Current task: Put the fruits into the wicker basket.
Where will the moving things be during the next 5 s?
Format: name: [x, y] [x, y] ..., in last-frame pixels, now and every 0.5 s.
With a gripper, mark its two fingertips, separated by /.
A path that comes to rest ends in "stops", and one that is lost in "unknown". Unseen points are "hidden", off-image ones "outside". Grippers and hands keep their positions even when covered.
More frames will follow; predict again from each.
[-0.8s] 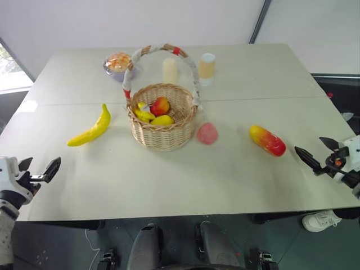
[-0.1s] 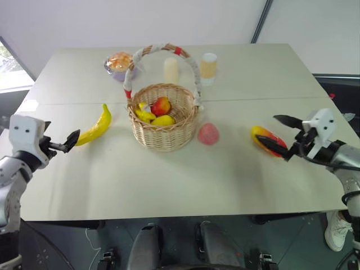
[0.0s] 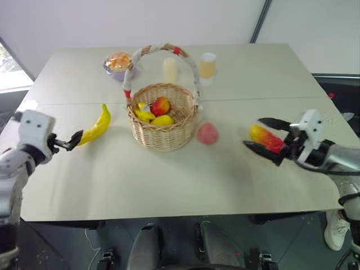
yellow banana: [94, 129] [95, 127] [94, 128] [97, 124] [149, 117] [170, 118] [166, 120] [166, 120] [166, 120] [172, 121] [168, 121]
pink peach: [208, 133] [208, 133] [208, 133] [212, 132] [209, 133] [208, 133] [210, 131] [214, 129] [163, 97] [180, 106] [176, 108]
left gripper: [55, 123]/[83, 130] [83, 120]/[102, 130] [92, 120]/[105, 127] [101, 113]/[112, 122] [142, 96]/[157, 112] [155, 104]/[169, 127] [152, 122]/[165, 146] [147, 129]/[161, 150] [137, 130]/[152, 147] [153, 129]/[169, 149] [190, 136]/[201, 163]
right gripper: [258, 119]/[242, 141] [202, 124]/[194, 154] [183, 119]/[177, 152] [193, 108]/[186, 141] [207, 102]/[196, 132] [217, 112]/[203, 133] [219, 120]/[205, 136] [219, 123]/[206, 138] [168, 96]/[155, 107] [198, 99]/[185, 124] [258, 126]/[245, 142]

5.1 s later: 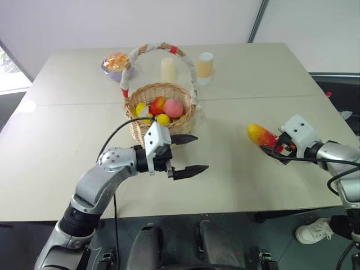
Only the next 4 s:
pink peach: [174, 108] [174, 108] [174, 108] [174, 108] [174, 108] [174, 108] [193, 107] [237, 103] [280, 99]
long red-yellow mango: [266, 140] [269, 139] [217, 125] [165, 110] [166, 108] [163, 108] [181, 104] [223, 95] [265, 87]
wicker fruit basket: [163, 110] [163, 110] [163, 110] [163, 110] [162, 109] [161, 107] [181, 104] [227, 97] [273, 90]
left gripper: [198, 138]/[209, 167] [192, 142]/[203, 169] [167, 136]/[181, 159] [142, 130]/[160, 150] [148, 130]/[165, 149] [154, 129]/[170, 149] [149, 129]/[166, 147] [132, 130]/[150, 144] [115, 131]/[135, 141]
right gripper: [272, 133]/[259, 145] [271, 130]/[259, 142] [217, 115]/[207, 129] [163, 100]/[155, 116] [174, 86]/[165, 104] [188, 87]/[182, 94] [212, 91]/[204, 95] [252, 104]/[238, 109] [292, 116]/[271, 124]

